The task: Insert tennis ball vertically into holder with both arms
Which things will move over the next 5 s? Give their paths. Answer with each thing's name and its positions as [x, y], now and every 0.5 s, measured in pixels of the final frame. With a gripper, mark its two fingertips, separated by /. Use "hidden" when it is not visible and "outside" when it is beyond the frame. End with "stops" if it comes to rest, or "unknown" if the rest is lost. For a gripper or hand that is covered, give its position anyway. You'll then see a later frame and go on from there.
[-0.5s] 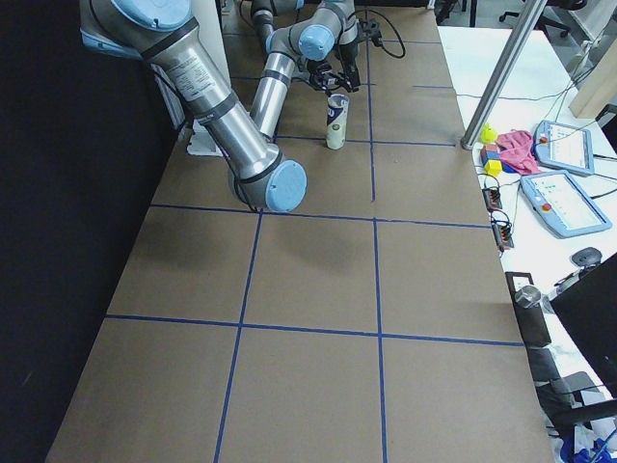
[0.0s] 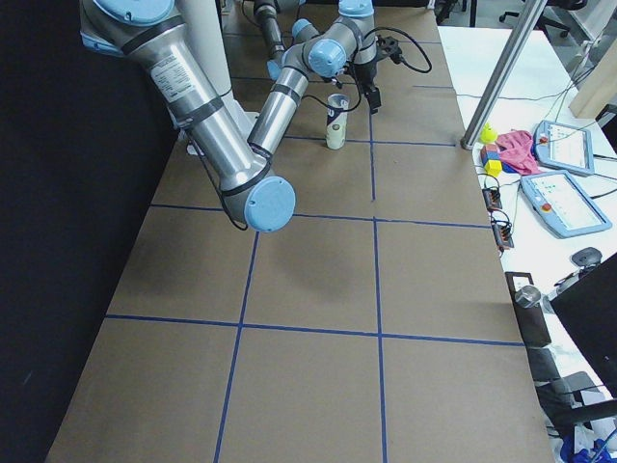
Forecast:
robot's left gripper: [359, 84]/[342, 90] [367, 73]/[351, 84] [380, 66]/[365, 78] [387, 55]/[374, 69] [391, 32]/[381, 45] [383, 9]/[378, 22] [359, 2]/[356, 13] outside outside stops
robot's right gripper: [361, 93]/[372, 111] [373, 127]/[388, 145] [374, 163]/[392, 182] [360, 203]/[377, 227] [329, 253]/[337, 283] [315, 287]/[317, 319] stops

